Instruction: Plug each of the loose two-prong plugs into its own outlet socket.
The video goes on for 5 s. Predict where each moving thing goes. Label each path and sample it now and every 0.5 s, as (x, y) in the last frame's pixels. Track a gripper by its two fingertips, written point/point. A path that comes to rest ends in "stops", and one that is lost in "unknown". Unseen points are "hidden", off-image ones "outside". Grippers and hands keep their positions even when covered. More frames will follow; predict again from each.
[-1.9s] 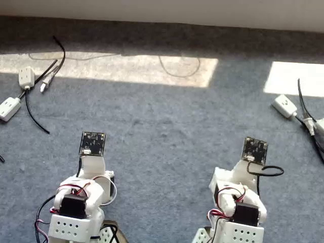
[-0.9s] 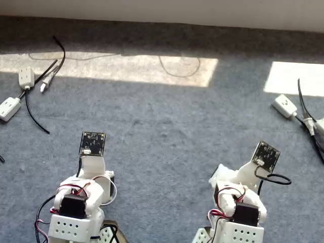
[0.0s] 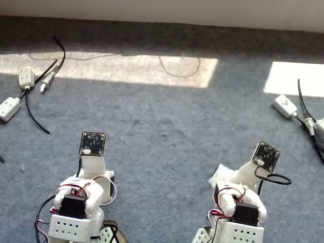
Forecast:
white multi-outlet socket with black cord: (322, 128) (322, 128) (322, 128) (322, 128) (322, 128) (322, 128) (322, 128) (322, 128) hidden hidden (307, 127)
white two-prong plug with black cord: (309, 126) (309, 126) (309, 126) (309, 126) (309, 126) (309, 126) (309, 126) (305, 124) (296, 121) (286, 118) (281, 116)
right gripper: (226, 179)/(231, 182) (226, 179)/(231, 182) (251, 159)/(258, 168) (307, 138)/(320, 161) (297, 115)/(314, 133) (310, 109)/(323, 120) outside outside outside (302, 119)/(320, 127) (300, 118)/(319, 125)

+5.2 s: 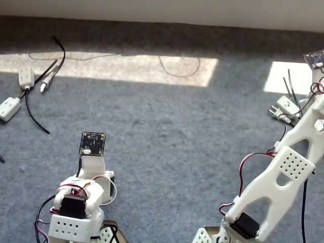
white multi-outlet socket with black cord: (307, 127) (307, 126) (308, 126) (308, 127) (305, 116) (275, 89) (207, 65) (186, 97) (165, 130) (176, 139) (171, 142)
right gripper: (299, 117)/(318, 125) (298, 123)/(318, 128) (298, 128)/(318, 130) (299, 130)/(316, 129) (298, 119)/(313, 117) (268, 91)/(283, 90) (200, 67)/(215, 66) (180, 101)/(194, 97) (160, 135)/(174, 129) (189, 126)/(208, 122) (180, 143)/(201, 133)

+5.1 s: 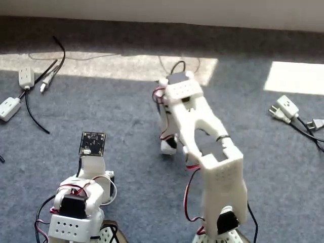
white multi-outlet socket with black cord: (168, 142) (167, 142) (165, 143) (162, 143) stops
left gripper: (98, 185)/(104, 186) (98, 185)/(104, 186) (98, 185)/(104, 186) (98, 185)/(104, 186) (98, 185)/(104, 186) (98, 185)/(104, 186) (98, 185)/(104, 186) (98, 185)/(104, 186) (98, 185)/(104, 186) (98, 185)/(104, 186) (96, 172)/(102, 172)
right gripper: (175, 148)/(196, 137) (168, 152)/(189, 141) (179, 155)/(202, 143) (184, 155)/(210, 145) (203, 147)/(229, 143) (242, 146)/(268, 149) (265, 140)/(288, 147) (244, 149)/(271, 156) (223, 158)/(255, 166) stops

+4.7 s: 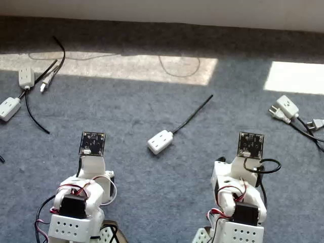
left gripper: (98, 185)/(104, 186) (94, 162)/(101, 164) outside outside outside outside outside outside outside outside (72, 136)/(84, 143)

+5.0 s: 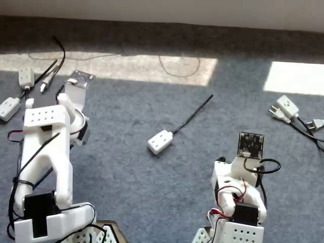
white two-prong plug with black cord: (75, 140) (80, 146) (83, 146) (82, 145) (80, 144) (68, 124) (98, 117) (137, 120) (149, 126) (159, 132) (164, 137)
left gripper: (72, 136)/(84, 143) (77, 140)/(88, 146) (78, 141)/(93, 147) (77, 140)/(92, 148) (76, 140)/(92, 148) (64, 120)/(76, 124) (94, 112)/(104, 117) (133, 114)/(142, 121) (144, 122)/(154, 127) (154, 129)/(165, 134) (160, 133)/(169, 139)
right gripper: (223, 158)/(255, 166) (223, 158)/(255, 166) (223, 158)/(255, 166) (223, 158)/(255, 166) (223, 158)/(255, 166) (223, 158)/(255, 166) (223, 158)/(255, 166) (221, 152)/(252, 159) (216, 139)/(247, 144) (209, 128)/(238, 131) (196, 124)/(217, 125)

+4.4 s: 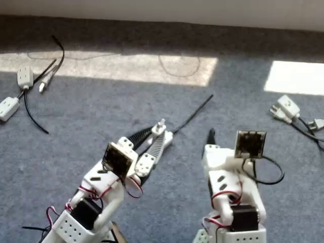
white two-prong plug with black cord: (158, 131) (163, 136) (168, 141) (174, 146) (172, 143) (170, 142) (170, 142) (170, 142) (170, 141) (171, 143) (173, 145)
left gripper: (153, 128)/(164, 133) (159, 132)/(169, 138) (164, 137)/(173, 144) (169, 142)/(178, 149) (167, 140)/(176, 146) (166, 139)/(176, 145) (166, 138)/(175, 145) (166, 138)/(175, 145) (166, 139)/(175, 145) (167, 141)/(176, 147) (169, 143)/(178, 149)
right gripper: (212, 129)/(242, 133) (198, 125)/(221, 126) (185, 121)/(200, 120) (171, 117)/(179, 113) (170, 115)/(177, 110) (175, 113)/(182, 109) (191, 113)/(198, 110) (160, 121)/(167, 116) (161, 125)/(167, 121) (166, 125)/(173, 122) (170, 124)/(178, 121)

